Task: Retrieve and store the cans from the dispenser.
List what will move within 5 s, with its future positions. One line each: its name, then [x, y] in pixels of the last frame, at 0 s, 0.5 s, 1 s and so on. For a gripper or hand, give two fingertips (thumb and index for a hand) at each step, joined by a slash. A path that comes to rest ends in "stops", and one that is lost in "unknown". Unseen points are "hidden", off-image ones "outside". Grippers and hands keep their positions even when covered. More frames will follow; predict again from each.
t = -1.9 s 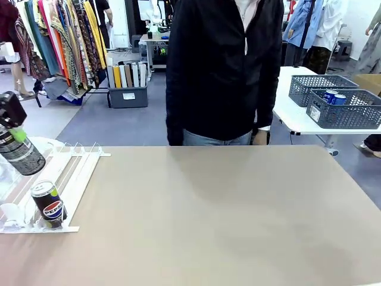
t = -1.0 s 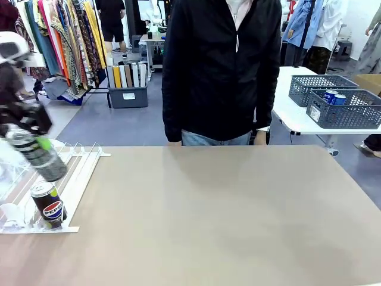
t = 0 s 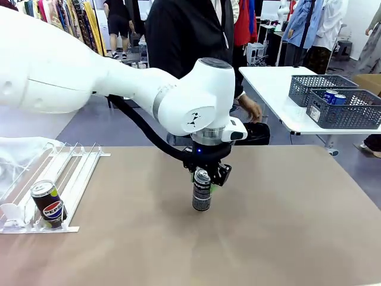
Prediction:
gray plastic basket: [322, 91] [321, 87] [320, 83] [335, 77] [331, 125] [306, 179] [307, 182] stops
human hand on the left: outside outside [311, 82]/[310, 88] [314, 77]/[312, 86] [291, 102]/[290, 117] [249, 127]/[248, 144] [209, 140]/[209, 147] [178, 156]/[174, 161] [186, 153]/[181, 159] [195, 145]/[190, 150] [205, 146]/[198, 152]
human hand on the right: [250, 116]/[257, 122] [265, 96]/[272, 100] [281, 75]/[286, 78] [303, 64]/[308, 67] [311, 98]/[321, 97] [297, 134]/[301, 135] [270, 137]/[269, 143] [247, 144]/[251, 149] [255, 144]/[259, 149] [258, 144]/[261, 149] [249, 146]/[252, 151]
robot's left gripper: [212, 190]/[195, 180] [211, 187]/[194, 178] [215, 184]/[192, 173] [216, 155]/[187, 149] [149, 90]/[122, 102] [14, 84]/[8, 117] outside outside outside [3, 121]/outside [45, 160]/[15, 164]

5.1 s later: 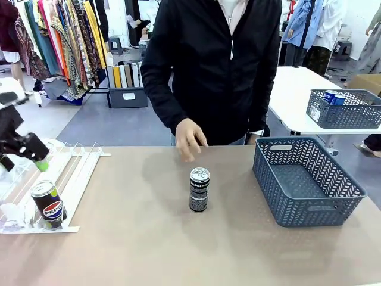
black Pepsi can: [199, 190] [232, 176] [273, 157] [298, 149] [300, 154] [301, 158] [302, 161] stops
black Pepsi can: [49, 204] [49, 204] [49, 204] [49, 204] [49, 204] [49, 204] [45, 197] [34, 175] [25, 153] [55, 157] [110, 171]
human hand on the left: [207, 146]/[199, 153] [242, 147]/[234, 154] [284, 140]/[280, 151] [294, 137]/[291, 147] [254, 138]/[251, 144] [214, 138]/[211, 142] [189, 142]/[184, 144] [187, 146]/[183, 150] [190, 145]/[186, 149] [189, 145]/[186, 147] outside
human hand on the right: [247, 147]/[251, 152] [246, 146]/[250, 152] [246, 146]/[250, 151] [247, 146]/[251, 151] [251, 145]/[255, 150] [255, 145]/[258, 150] [258, 144]/[261, 149] stops
robot's left gripper: [45, 168]/[13, 167] [47, 171]/[15, 169] [52, 180]/[20, 178] [60, 196]/[29, 196] [63, 197]/[32, 198] [59, 199]/[38, 200] [57, 198]/[37, 198] [41, 159]/[17, 157] [32, 145]/[7, 145] [45, 149]/[21, 148] [148, 168]/[129, 163]

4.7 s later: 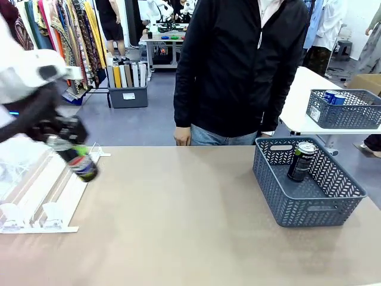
black Pepsi can: [74, 159] [134, 179] [183, 198] [182, 198] [182, 199] [182, 199] [182, 199] [239, 155] [261, 150] [271, 156] [281, 163]
human hand on the left: [189, 145]/[185, 147] outside outside outside outside outside [198, 183]/[180, 194] [244, 132]/[238, 146] [238, 124]/[234, 135] [215, 130]/[211, 136] [192, 136]/[188, 137]
human hand on the right: [260, 144]/[264, 149] [258, 145]/[261, 150] [255, 145]/[258, 150] [248, 147]/[252, 151] [241, 147]/[246, 152] [241, 147]/[246, 152] [244, 145]/[248, 151] outside outside outside [263, 146]/[266, 151]
robot's left gripper: [77, 152]/[56, 151] [179, 181]/[161, 174] [193, 198]/[176, 189] [191, 197]/[175, 188] [195, 192]/[171, 180] [194, 166]/[167, 158] [125, 110]/[103, 123] [0, 108]/[7, 141] outside/[1, 149] stops

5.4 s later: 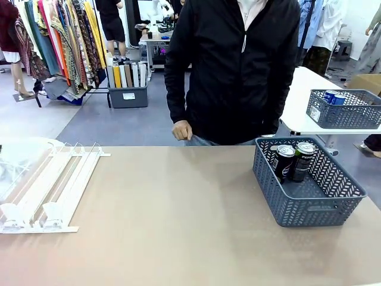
black Pepsi can: [302, 161] [302, 161] [301, 161] [284, 136] [298, 91] [299, 80] [299, 90] [308, 92] stops
black Pepsi can: [283, 164] [283, 164] [282, 164] [271, 139] [288, 91] hidden hidden [299, 89] stops
gray plastic basket: [307, 182] [307, 182] [307, 181] [293, 153] [314, 97] [314, 80] [310, 89] [319, 91] stops
human hand on the left: [190, 139]/[186, 138] [223, 135]/[217, 137] [255, 142]/[253, 163] [252, 130]/[258, 145] [290, 87]/[297, 94] [305, 74]/[311, 79] [302, 84]/[308, 91] [258, 120]/[257, 127] [179, 152]/[174, 158] [149, 159]/[144, 164] [151, 160]/[146, 165]
human hand on the right: [262, 146]/[266, 151] [262, 137]/[270, 141] [297, 139]/[304, 138] [279, 119]/[287, 118] [284, 78]/[292, 76] outside outside [264, 107]/[267, 110] [234, 137]/[237, 142] [224, 145]/[229, 150] [226, 146]/[230, 151]

